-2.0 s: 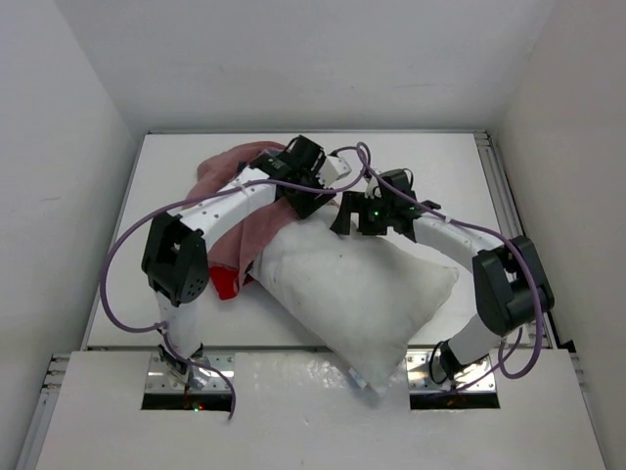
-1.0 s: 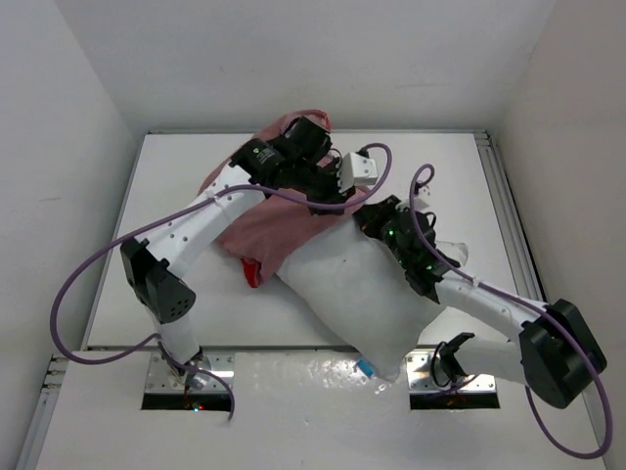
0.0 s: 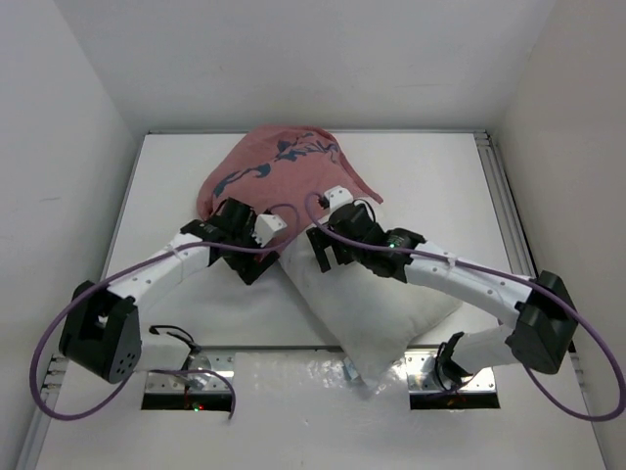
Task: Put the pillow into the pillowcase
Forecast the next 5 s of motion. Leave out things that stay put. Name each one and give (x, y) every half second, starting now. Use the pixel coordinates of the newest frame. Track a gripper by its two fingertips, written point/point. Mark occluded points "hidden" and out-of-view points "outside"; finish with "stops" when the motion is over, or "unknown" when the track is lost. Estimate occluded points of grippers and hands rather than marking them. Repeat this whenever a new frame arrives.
white pillow: (347, 264) (344, 262) (341, 245) (347, 260) (333, 281) (325, 284) (317, 282) (346, 252) (354, 245) stops
pink and red patterned pillowcase: (282, 184) (282, 184) (261, 199) (236, 247) (235, 256) (236, 247) (240, 233) (276, 194) (285, 191) (278, 182) (275, 181)
robot's left gripper: (237, 251)/(258, 277) (261, 253)/(263, 255) (312, 208)/(313, 210) (314, 206)/(315, 210) (295, 193)/(301, 206) (300, 194)/(313, 211) (321, 197)/(322, 198) (353, 205)/(353, 206) (310, 181)/(324, 213) (257, 246)/(270, 274) (266, 251)/(275, 270)
robot's right gripper: (320, 253)/(353, 236) (328, 244)/(329, 244) (326, 189)/(327, 189) (328, 197)/(329, 197) (344, 226)/(353, 225) (353, 227)/(383, 228) (323, 244)/(324, 244) (346, 199)/(347, 199) (360, 191)/(392, 204) (393, 202)/(422, 210) (391, 166)/(412, 179)

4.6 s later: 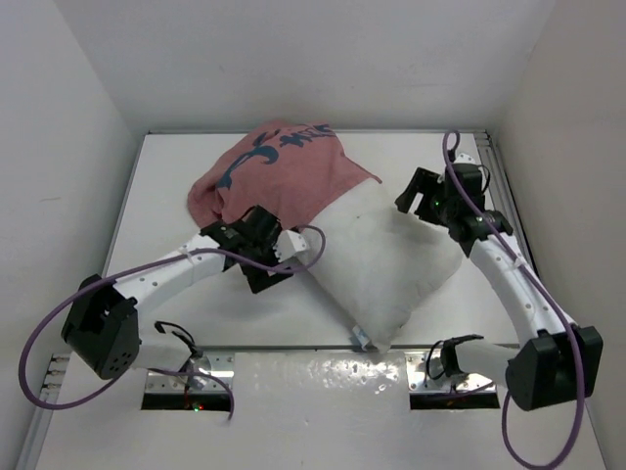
white pillow: (360, 243) (356, 246) (352, 250) (340, 254) (335, 245) (334, 266) (333, 266) (329, 266) (321, 244) (344, 237) (347, 245)
pink and red patterned pillowcase: (276, 180) (275, 181) (274, 182) (294, 163) (317, 149) (320, 173) (315, 174) (313, 174) (315, 145) (311, 150) (300, 172)
robot's left gripper: (253, 252)/(265, 284) (268, 261)/(270, 264) (275, 261)/(276, 264) (244, 152)/(246, 154) (230, 152)/(233, 154) (240, 204)/(256, 223) (301, 183)/(314, 214) (316, 201)/(316, 203) (329, 175)/(330, 177) (329, 172)/(330, 174) (347, 192)/(348, 194)
robot's right gripper: (398, 200)/(426, 209) (384, 162)/(403, 176) (357, 196)/(358, 197) (376, 176)/(377, 177) (382, 180)/(382, 181) (372, 195)/(398, 210) (347, 232)/(379, 234) (341, 243)/(347, 245) (335, 198)/(336, 199) (355, 168)/(356, 169) (357, 179)/(357, 180)

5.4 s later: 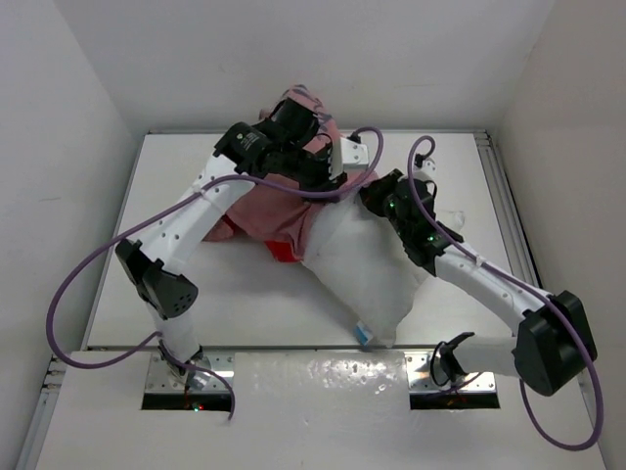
white pillow: (357, 245) (355, 243) (353, 241) (353, 239) (356, 231) (359, 222) (368, 227) (362, 231) (342, 253) (340, 257) (338, 258)
pink and red patterned pillowcase: (286, 184) (278, 184) (271, 184) (265, 185) (261, 191) (257, 196) (252, 196) (244, 200) (238, 204) (230, 200) (227, 200)
robot's left gripper: (342, 196)/(343, 204) (292, 193)/(304, 228) (269, 234)/(285, 260) (283, 255)/(284, 257) (322, 198)/(322, 200) (336, 188)/(337, 190) (331, 134)/(332, 136) (310, 144)/(311, 145) (284, 191)/(302, 224) (294, 191)/(313, 224) (306, 174)/(329, 206)
robot's right gripper: (361, 182)/(362, 183) (342, 186)/(374, 188) (336, 235)/(369, 225) (341, 238)/(349, 237) (338, 216)/(339, 216) (344, 160)/(345, 160) (338, 144)/(361, 149) (363, 157)/(401, 158) (373, 217)/(410, 218) (378, 252)/(414, 257) (377, 259)/(404, 265)

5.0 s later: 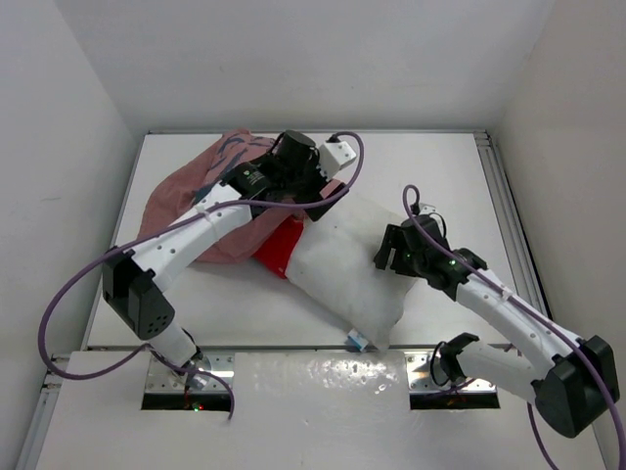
white pillow: (338, 258) (335, 262) (325, 262) (319, 262) (322, 261) (326, 267) (336, 278) (343, 284) (350, 284) (348, 285) (342, 282)
pink and red patterned pillowcase: (227, 200) (221, 198) (217, 198) (211, 194) (210, 194) (220, 193) (237, 192) (245, 196) (251, 194) stops
robot's left gripper: (306, 174)/(329, 206) (306, 185)/(329, 213) (306, 169)/(331, 198) (297, 181)/(316, 205) (308, 192)/(309, 193) (326, 189)/(326, 190) (356, 201)/(357, 203) (349, 201)/(352, 208) (318, 192)/(332, 229) (284, 202)/(299, 229) (298, 216)/(299, 218)
robot's right gripper: (377, 259)/(404, 265) (377, 263)/(378, 263) (367, 263)/(368, 263) (347, 261)/(375, 262) (350, 221)/(383, 224) (341, 239)/(342, 239) (342, 228)/(350, 229) (364, 229)/(381, 228) (355, 227)/(377, 225) (357, 246)/(390, 243) (344, 257)/(345, 257)

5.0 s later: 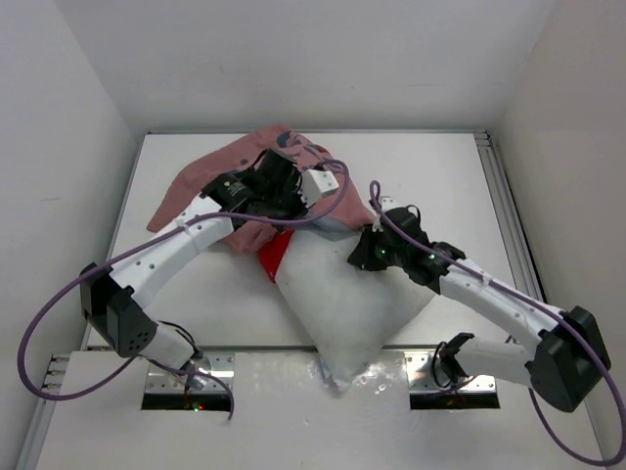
white pillow: (342, 286) (338, 234) (359, 285) (360, 286) (357, 285) (339, 259) (330, 249) (325, 247) (327, 245) (311, 245) (313, 237)
pink and red patterned pillowcase: (256, 194) (245, 188) (239, 224) (239, 225) (239, 223) (237, 198) (234, 186) (230, 179) (225, 174) (222, 174) (218, 179)
robot's left gripper: (297, 218)/(297, 220) (313, 176)/(314, 179) (313, 202)/(323, 241) (307, 190)/(324, 228) (316, 196)/(333, 230) (311, 205)/(312, 207) (298, 176)/(305, 186) (299, 155)/(317, 186) (317, 184)/(322, 192) (318, 185)/(318, 186) (321, 176)/(321, 177)
robot's right gripper: (350, 259)/(352, 259) (343, 172)/(344, 172) (339, 196)/(370, 206) (372, 222)/(406, 229) (378, 259)/(410, 267) (364, 248)/(365, 249) (333, 219)/(352, 227) (339, 214)/(368, 220) (361, 206)/(390, 214) (330, 236)/(338, 237) (328, 206)/(329, 206)

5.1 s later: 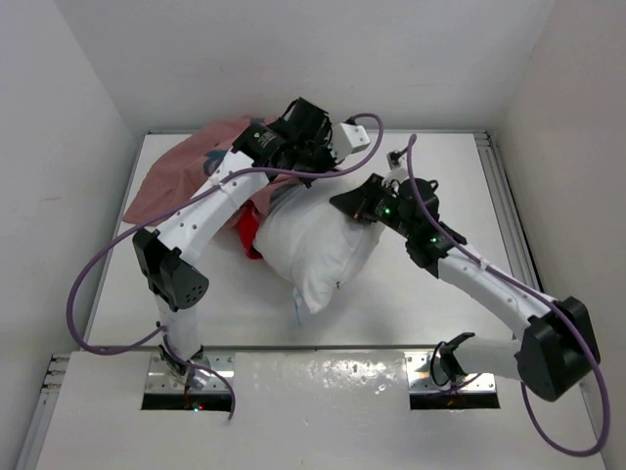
white pillow: (315, 235) (325, 237) (323, 243) (327, 226) (337, 197) (333, 196) (354, 238) (360, 245) stops
pink and red patterned pillowcase: (217, 180) (219, 182) (221, 182) (220, 182) (227, 188) (227, 188) (238, 211) stops
robot's left gripper: (324, 175)/(325, 176) (322, 173)/(328, 185) (302, 191)/(308, 202) (347, 171)/(348, 172) (351, 116)/(352, 118) (320, 76)/(322, 77) (331, 141)/(350, 165) (332, 227)/(332, 229) (331, 236)/(334, 255) (337, 233)/(339, 244) (354, 218)/(355, 220)
robot's right gripper: (334, 197)/(335, 197) (354, 206)/(355, 206) (355, 221)/(356, 222) (343, 192)/(344, 193) (350, 122)/(351, 122) (341, 127)/(376, 131) (358, 193)/(394, 188) (386, 244)/(393, 244) (379, 242)/(409, 248) (378, 240)/(405, 246) (372, 233)/(373, 233)

